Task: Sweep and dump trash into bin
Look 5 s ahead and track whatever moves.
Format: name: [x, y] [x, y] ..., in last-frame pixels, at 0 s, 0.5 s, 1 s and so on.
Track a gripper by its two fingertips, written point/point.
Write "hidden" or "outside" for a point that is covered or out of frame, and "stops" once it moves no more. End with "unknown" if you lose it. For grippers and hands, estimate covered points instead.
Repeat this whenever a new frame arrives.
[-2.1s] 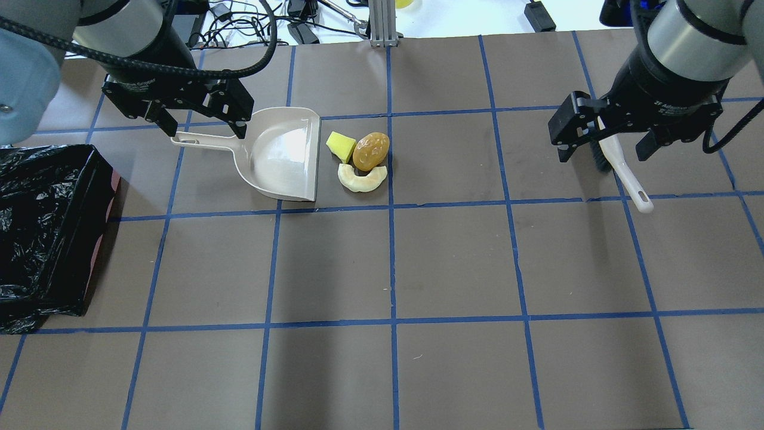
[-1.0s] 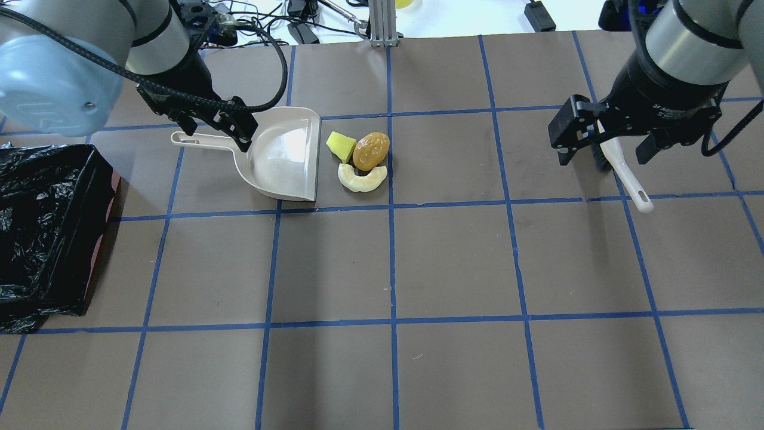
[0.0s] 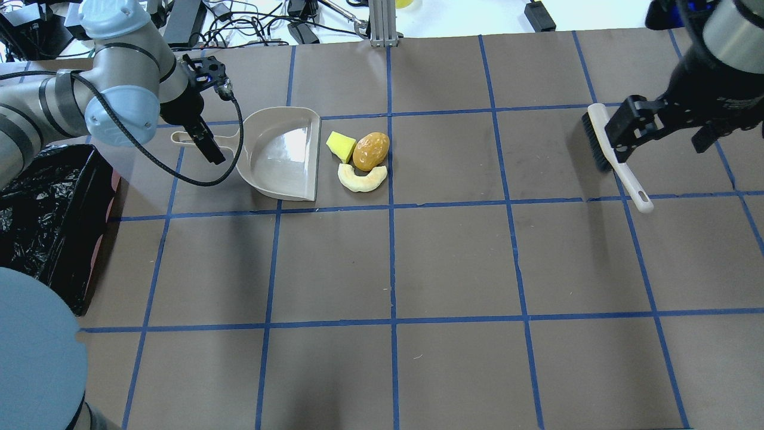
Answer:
white hand brush with black bristles: [615, 153] [615, 153] [615, 153] [615, 153] [615, 153] [615, 153] [615, 153] [615, 153] [615, 153] [614, 148] [588, 136]
robot's left gripper: [204, 132]/[221, 162] [198, 126]/[205, 159] [205, 128]/[204, 162] [208, 130]/[204, 164] [211, 133]/[207, 165] [213, 139]/[210, 164] [214, 146]/[212, 158] stops
robot's right gripper: [622, 157]/[694, 148] [689, 177]/[752, 167] [681, 188]/[735, 180] [659, 193]/[709, 189] [641, 197]/[689, 194] [629, 198]/[671, 193] [628, 199]/[666, 195] [627, 198]/[659, 195] [628, 198]/[653, 196] [633, 193]/[646, 192] [608, 177]/[621, 176]

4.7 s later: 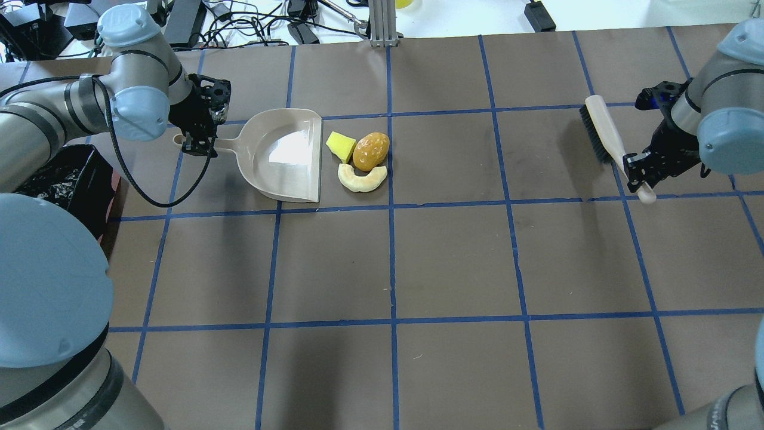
white hand brush with black bristles: [614, 145] [570, 129] [523, 140] [476, 153] [432, 167] [413, 182] [398, 186] [372, 182] [346, 178] [324, 175] [301, 175]
brown oval bread roll: [371, 150] [371, 150] [371, 150] [371, 150] [371, 150] [371, 150] [370, 150] hidden hidden [314, 130] [308, 132]
robot's right gripper: [631, 189]/[644, 187] [584, 173]/[597, 172] [509, 177]/[522, 178] [451, 192]/[464, 194] [419, 211]/[432, 213] [398, 228]/[410, 230] [381, 233]/[394, 236] [352, 229]/[365, 232] [327, 219]/[339, 222] [307, 218]/[319, 221] [283, 214]/[296, 218]

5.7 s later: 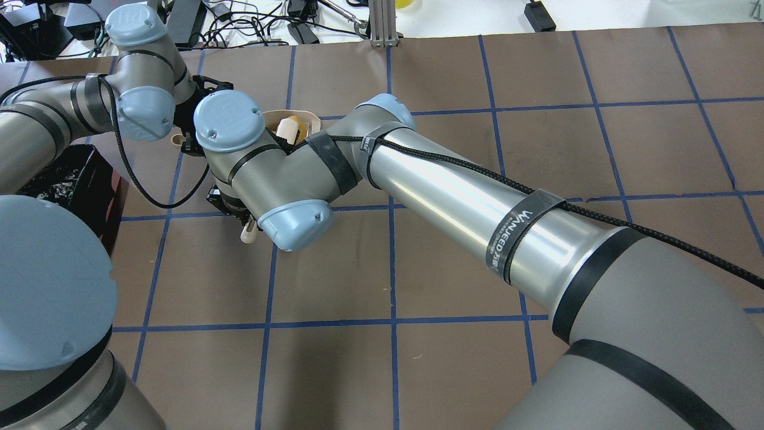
white hand brush with black bristles: [267, 178] [259, 171] [271, 158] [303, 145] [329, 142] [355, 139] [350, 143] [335, 150] [319, 156] [307, 154] [298, 151]
brown oval bread roll: [296, 135] [294, 134] hidden hidden hidden [322, 148] hidden hidden hidden hidden hidden
robot's right gripper: [249, 222]/[262, 226] [238, 215]/[251, 219] [243, 205]/[257, 210] [281, 188]/[295, 193] [325, 176]/[339, 179] [351, 180]/[363, 182] [347, 188]/[359, 189] [326, 197]/[338, 200] [303, 198]/[314, 201] [281, 203]/[293, 206] [281, 196]/[294, 198]

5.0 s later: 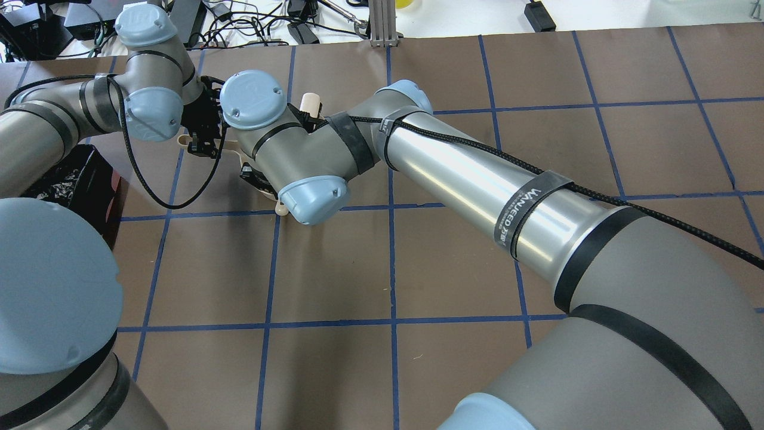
beige dustpan: [275, 153] [276, 152] [278, 151] [261, 138] [240, 122] [203, 116] [100, 134] [6, 160] hidden hidden hidden
white hand brush with black bristles: [296, 152] [347, 127] [398, 103] [471, 102] [549, 107] [609, 116] [613, 129] [612, 141] stops
yellow sponge piece: hidden hidden [275, 142] [256, 134] [233, 124] [199, 122] [96, 137] [0, 155] hidden hidden [12, 222]
brown oval bread roll: hidden hidden [302, 129] [280, 117] [251, 101] [213, 93] [111, 108] [14, 129] hidden hidden [70, 186]
pale curved pastry: hidden hidden [285, 170] [270, 158] [250, 144] [217, 138] [114, 154] [10, 179] hidden hidden [37, 242]
robot's left gripper: [220, 147]/[218, 159] [220, 147]/[218, 158] [222, 146]/[220, 158] [226, 138]/[226, 150] [201, 136]/[201, 148] [148, 141]/[148, 153] [31, 154]/[29, 168] outside outside outside outside
robot's right gripper: [281, 196]/[293, 199] [299, 181]/[311, 184] [374, 156]/[388, 157] [488, 146]/[503, 145] [581, 146]/[596, 144] [624, 164]/[638, 162] [625, 177]/[638, 176] [622, 186]/[635, 186] stops

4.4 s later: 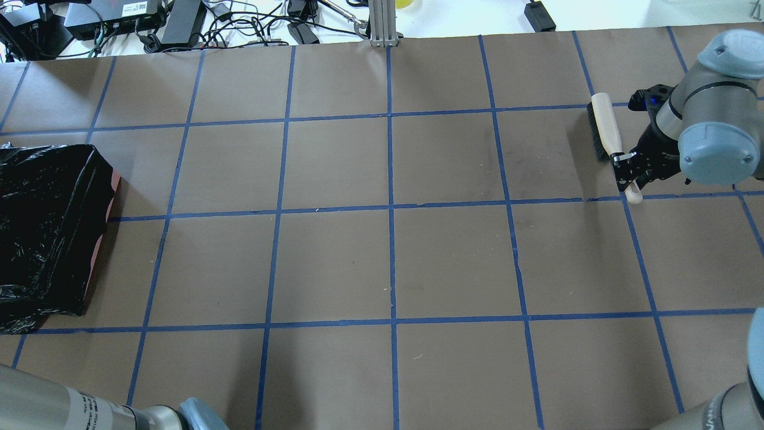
beige dustpan: hidden hidden hidden [0, 134] [72, 122] [149, 132] [227, 145] [251, 152] [260, 154] stops
robot's left gripper: outside outside outside outside outside [124, 104]/[115, 117] [176, 125]/[169, 136] [200, 137]/[194, 148] [208, 143]/[204, 154] stops
robot's right gripper: [621, 188]/[634, 187] [621, 187]/[635, 187] [617, 173]/[658, 172] [634, 152]/[687, 150] [646, 133]/[705, 131] [644, 112]/[708, 109] [599, 92]/[665, 87] [576, 96]/[640, 91] [573, 95]/[637, 90] stops

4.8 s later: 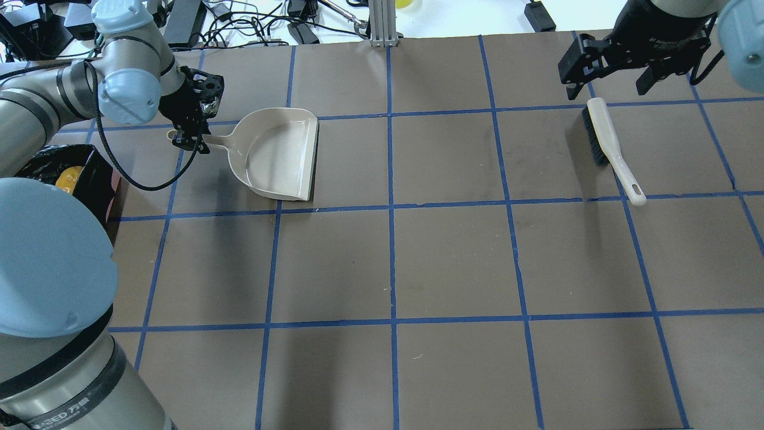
robot's left gripper: [210, 143]/[207, 154] [210, 145]/[208, 156] [212, 136]/[207, 158] [214, 118]/[213, 145] [193, 110]/[201, 137] [161, 113]/[180, 141] [147, 124]/[183, 140] [146, 129]/[199, 130] [170, 129]/[228, 126] stops

